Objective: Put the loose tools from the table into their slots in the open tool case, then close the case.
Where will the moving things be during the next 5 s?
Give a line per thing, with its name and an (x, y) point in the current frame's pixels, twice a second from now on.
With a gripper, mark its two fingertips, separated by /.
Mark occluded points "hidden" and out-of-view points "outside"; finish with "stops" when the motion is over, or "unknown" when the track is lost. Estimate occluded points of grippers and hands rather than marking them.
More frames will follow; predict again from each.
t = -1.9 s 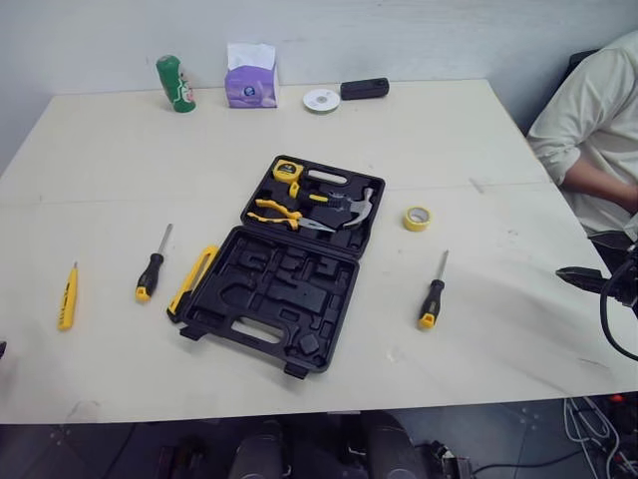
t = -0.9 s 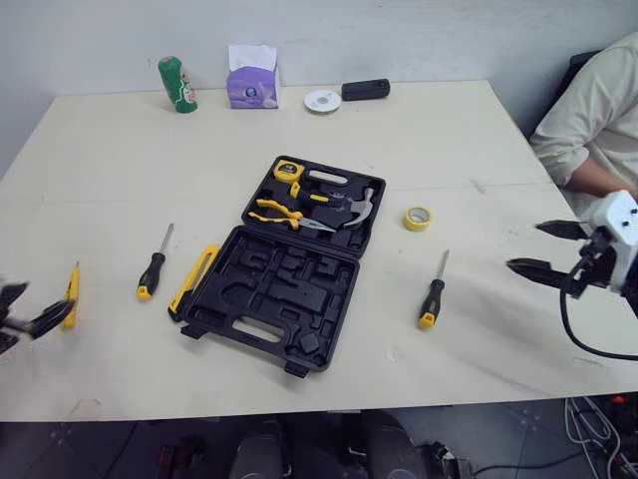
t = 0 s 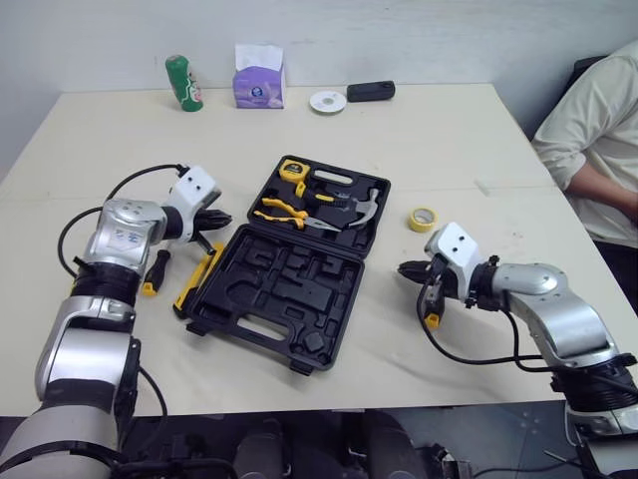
black tool case: (294, 261) (294, 261) (303, 271) (304, 289) (304, 299) (306, 298) (308, 297) stops
yellow voltage tester pen: hidden (75, 294) (75, 294) (67, 301) (63, 304) (64, 303) (65, 302) (65, 302) (65, 302) hidden (74, 296)
left gripper: (227, 214)/(232, 219) (244, 218)/(248, 222) (250, 234)/(252, 238) (243, 258)/(244, 264) (239, 273)/(238, 280) (233, 275)/(234, 280) (132, 297)/(156, 306) outside (0, 342)/(23, 355) (122, 294)/(164, 294) (139, 281)/(165, 281)
right gripper: (400, 265)/(398, 270) (384, 264)/(382, 269) (376, 264)/(375, 270) (373, 270)/(373, 276) (371, 271)/(371, 277) (375, 266)/(374, 271) (467, 257)/(453, 274) (601, 246)/(568, 274) (572, 236)/(540, 266) (396, 202)/(389, 247) (345, 214)/(342, 266)

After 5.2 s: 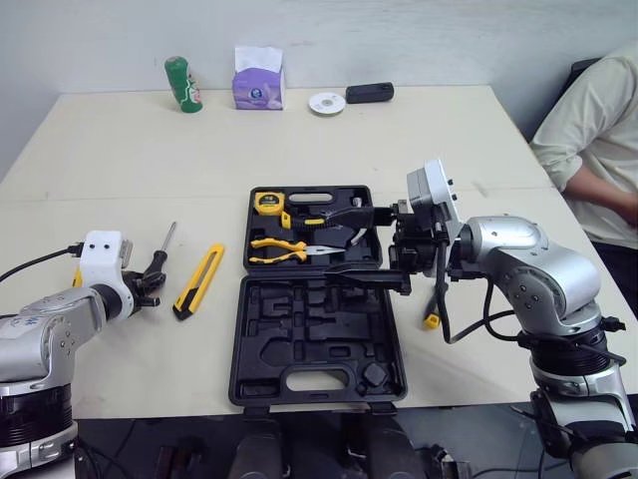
black and yellow screwdriver: (158, 263) (216, 277) (274, 290) (286, 289) (290, 287) (291, 287) (291, 288) stops
left gripper: (146, 275)/(165, 275) (202, 280)/(212, 288) (258, 285)/(258, 301) (273, 280)/(270, 302) (284, 272)/(277, 312) (290, 275)/(286, 302) (295, 280)/(295, 286) (293, 285)/(292, 291) (296, 285)/(295, 291) (301, 285)/(301, 291) (305, 283)/(304, 289)
right gripper: (325, 219)/(323, 273) (351, 242)/(346, 294) (378, 266)/(368, 315) (395, 280)/(381, 326) stops

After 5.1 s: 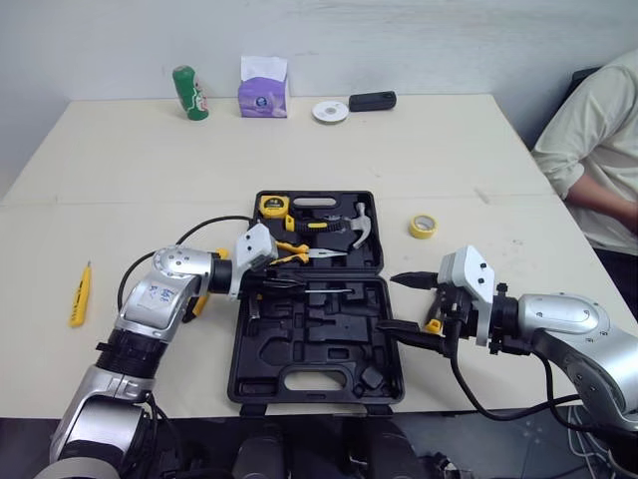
black and yellow screwdriver: (438, 300) (436, 301) (433, 302) (433, 302) (433, 302) (432, 302) (431, 299) (430, 296) (443, 283) (432, 275) (337, 291)
yellow voltage tester pen: (82, 297) (83, 300) (76, 305) (66, 306) stops
yellow utility knife: (203, 285) (203, 287) (198, 290) (192, 290) (193, 288) (193, 288) hidden hidden hidden (191, 289) (191, 286)
left gripper: (306, 282)/(305, 288) (302, 288)/(301, 293) (274, 286)/(279, 300) (141, 308)/(167, 331) (17, 338)/(60, 356) (87, 310)/(121, 336) (267, 282)/(280, 333) (348, 267)/(350, 322) (343, 264)/(343, 314) (305, 270)/(308, 315) (214, 293)/(228, 337)
right gripper: (390, 278)/(376, 325) (390, 281)/(376, 327) (410, 276)/(394, 322) (494, 266)/(472, 306) (567, 264)/(539, 296) (535, 268)/(504, 294) (465, 297)/(437, 302) (443, 300)/(421, 307) (453, 289)/(433, 298) (442, 281)/(426, 291) (349, 289)/(345, 307)

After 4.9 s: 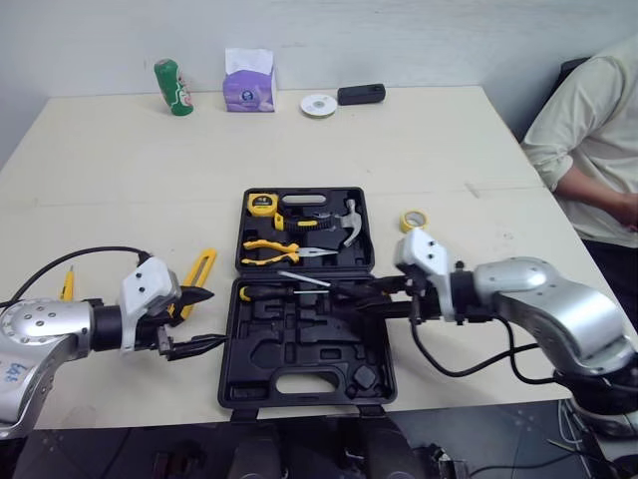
black and yellow screwdriver: (339, 288) (328, 303) (328, 305) (328, 306) (328, 307) (329, 309) (329, 309) (329, 309) (330, 308) (324, 308) (324, 308)
yellow voltage tester pen: (64, 303) (64, 303) (64, 303) (64, 303) hidden hidden (70, 302) (65, 305) (65, 305) (55, 313) (58, 310)
left gripper: (214, 293)/(228, 337) (214, 291)/(227, 336) (229, 288)/(240, 333) (244, 285)/(254, 330) (255, 284)/(264, 330) (260, 282)/(270, 328) (250, 282)/(262, 323) (153, 302)/(180, 324) (0, 358)/(24, 367) (6, 333)/(34, 332) (32, 327)/(75, 312)
right gripper: (351, 286)/(347, 305) (341, 297)/(337, 312) (329, 282)/(326, 314) (317, 267)/(314, 315) (309, 300)/(309, 305) (314, 303)/(313, 309) (337, 293)/(334, 304) (449, 250)/(431, 278) (561, 242)/(529, 267) (502, 227)/(478, 260) (372, 228)/(371, 282)

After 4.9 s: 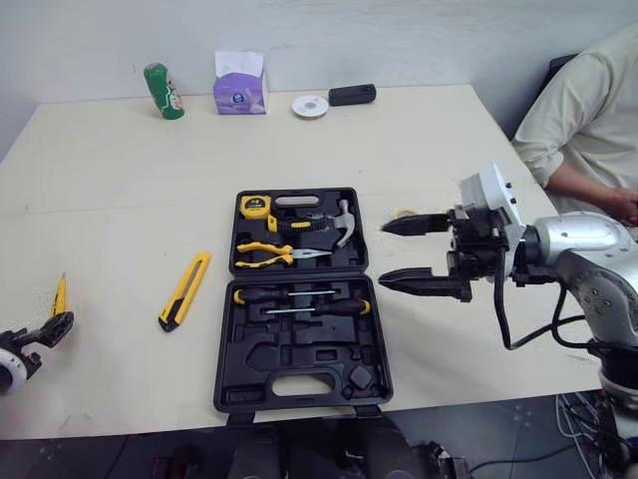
yellow voltage tester pen: (58, 310) (58, 310) (67, 289) (172, 305) (277, 325) (284, 320) (281, 322) stops
left gripper: (30, 329)/(73, 313) (42, 316)/(86, 304) (57, 302)/(80, 299) (158, 309)/(168, 317) (259, 317)/(260, 335) (270, 310)/(269, 329) (277, 309)/(271, 333) (293, 307)/(285, 331) (291, 313)/(286, 319) (275, 317)/(275, 324) (214, 323)/(232, 330)
right gripper: (381, 229)/(378, 280) (336, 226)/(342, 289) (338, 222)/(345, 284) (360, 252)/(363, 312) (383, 284)/(381, 341) (389, 285)/(383, 342) (389, 284)/(382, 340) (386, 288)/(380, 344) (383, 289)/(379, 345) (380, 284)/(376, 341) (369, 267)/(368, 322)

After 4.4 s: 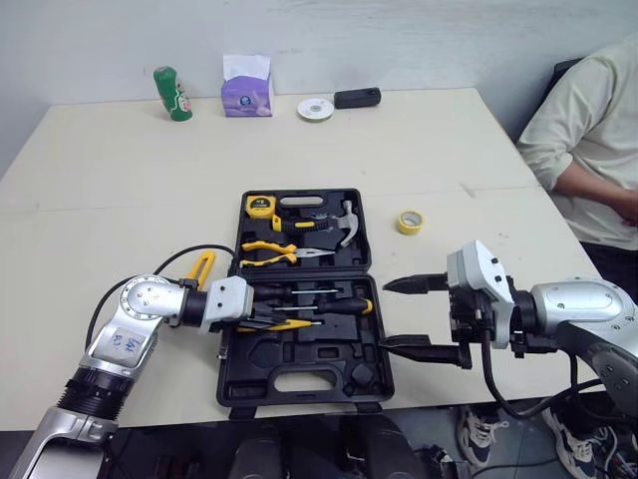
yellow utility knife: (192, 286) (192, 286) (192, 286) (192, 286) (192, 286) (196, 279) (246, 274) (284, 325) (307, 353) stops
left gripper: (287, 316)/(283, 322) (226, 322)/(240, 329) (165, 328)/(198, 335) (123, 325)/(169, 334) (161, 287)/(196, 301) (183, 281)/(201, 288) (231, 269)/(237, 293) (272, 315)/(272, 340) (299, 332)/(293, 365) (308, 329)/(301, 360) (312, 350)/(310, 357)
right gripper: (382, 287)/(378, 344) (371, 270)/(369, 325) (361, 253)/(361, 306) (354, 242)/(354, 294) (357, 252)/(355, 308) (366, 250)/(356, 306) (372, 251)/(366, 310) (390, 281)/(384, 338) (401, 300)/(395, 354) (399, 300)/(393, 355) (394, 300)/(389, 357)

